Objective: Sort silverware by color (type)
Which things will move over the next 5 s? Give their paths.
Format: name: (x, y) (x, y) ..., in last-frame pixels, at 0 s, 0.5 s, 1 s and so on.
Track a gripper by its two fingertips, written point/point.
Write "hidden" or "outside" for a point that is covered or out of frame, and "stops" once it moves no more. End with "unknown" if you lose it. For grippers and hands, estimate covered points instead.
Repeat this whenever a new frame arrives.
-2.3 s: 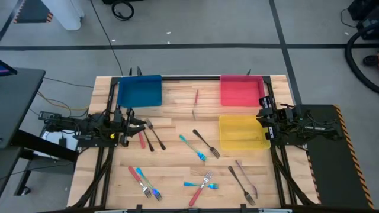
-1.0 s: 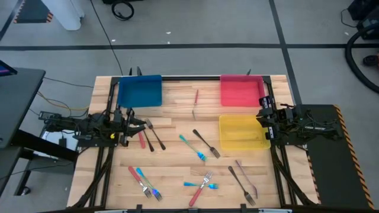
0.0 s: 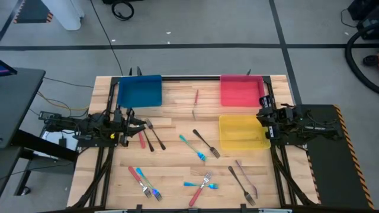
robot's right gripper: (257, 116)/(256, 114) (255, 117)/(254, 115) (255, 118)/(254, 116) (263, 108)/(262, 106) (265, 113)/(264, 105) (271, 106)/(269, 98) (239, 113)/(236, 108) (228, 138)/(227, 134) (233, 154)/(236, 151) (238, 167)/(243, 163) (241, 173)/(246, 169)

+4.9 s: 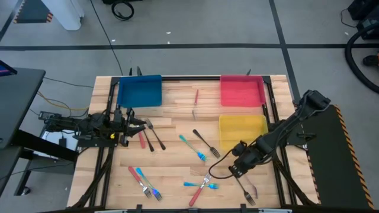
iridescent blue fork: (248, 179) (248, 179) (248, 179) (249, 179) (243, 170) (243, 157) (243, 145) (244, 132) stops
robot's right gripper: (241, 172)/(245, 168) (242, 175)/(246, 171) (242, 174)/(246, 171) (245, 174)/(246, 174) (236, 165)/(236, 165) (231, 132)/(232, 132) (240, 123)/(240, 122) (241, 129)/(242, 127) (237, 126)/(238, 124) (225, 125)/(227, 123) (214, 116)/(215, 114)

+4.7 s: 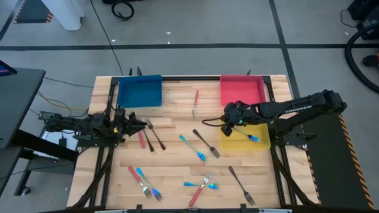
robot's left gripper: (146, 124)/(145, 127) (146, 124)/(145, 127) (146, 123)/(144, 125) (146, 122)/(145, 125) (147, 123)/(146, 127) (147, 122)/(146, 126) (146, 120)/(146, 124) (143, 113)/(142, 115) (143, 110)/(143, 113) (148, 111)/(150, 114) (144, 121)/(148, 123)
robot's right gripper: (220, 119)/(221, 117) (210, 114)/(211, 112) (210, 112)/(211, 109) (209, 112)/(210, 109) (206, 115)/(206, 112) stops

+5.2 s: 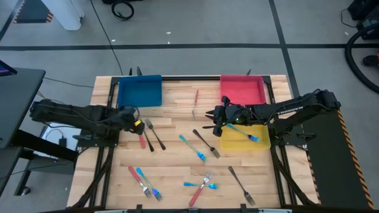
red-handled fork: (140, 135) (140, 135) (140, 135) (140, 135) (140, 135) (140, 135) (137, 135) (133, 134) (131, 128) (134, 104) (138, 93)
robot's left gripper: (138, 125)/(143, 126) (137, 130)/(142, 132) (136, 134)/(141, 136) (137, 135)/(143, 136) (138, 135)/(144, 136) (139, 136)/(143, 137) (135, 136)/(136, 136) (132, 134)/(134, 135) (134, 125)/(135, 126) (139, 99)/(140, 100) (135, 90)/(137, 92)

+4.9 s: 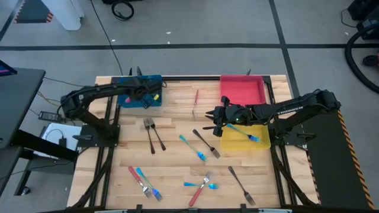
red-handled fork: (136, 92) (144, 95) (146, 92) stops
dark metal fork: (207, 144) (207, 144) (207, 144) (207, 144) (207, 144) (207, 144) (207, 144) (207, 144) (206, 143) (205, 141) (201, 134)
robot's left gripper: (136, 91)/(137, 93) (144, 96)/(145, 97) (145, 91)/(147, 94) (149, 94)/(152, 98) (160, 113)/(162, 118) (162, 126)/(163, 132) stops
robot's right gripper: (206, 116)/(206, 114) (206, 117)/(207, 114) (207, 121)/(207, 118) (206, 124)/(207, 122) (205, 131)/(205, 128) (202, 141)/(204, 138) (201, 143)/(203, 139) (201, 143)/(203, 139) (202, 143)/(204, 139) (202, 140)/(202, 140) (197, 138)/(197, 138)

